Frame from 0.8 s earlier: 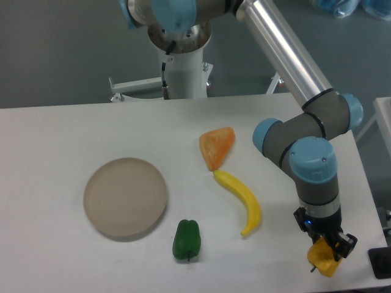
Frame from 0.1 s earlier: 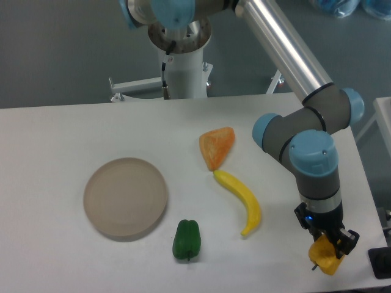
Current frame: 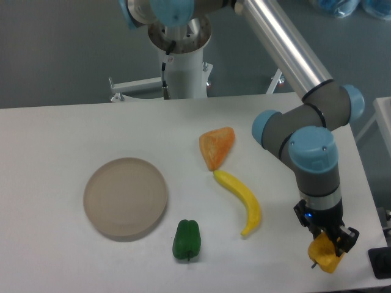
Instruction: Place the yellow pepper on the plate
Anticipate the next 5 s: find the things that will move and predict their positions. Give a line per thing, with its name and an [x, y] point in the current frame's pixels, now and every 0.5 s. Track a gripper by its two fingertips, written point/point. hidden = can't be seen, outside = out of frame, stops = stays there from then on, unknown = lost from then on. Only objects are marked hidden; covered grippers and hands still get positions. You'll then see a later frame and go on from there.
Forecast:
yellow pepper: [325, 253] [305, 217] [240, 185] [165, 185] [142, 189] [133, 192] stops
gripper: [341, 255]/[325, 245] [321, 218]/[305, 209] [254, 178]/[239, 172] [170, 180]/[154, 178] [143, 190]/[129, 187] [140, 191]/[126, 188] [140, 191]/[127, 188] [138, 191]/[124, 187] [141, 191]/[121, 186] [146, 189]/[115, 181] [206, 181]/[172, 175]

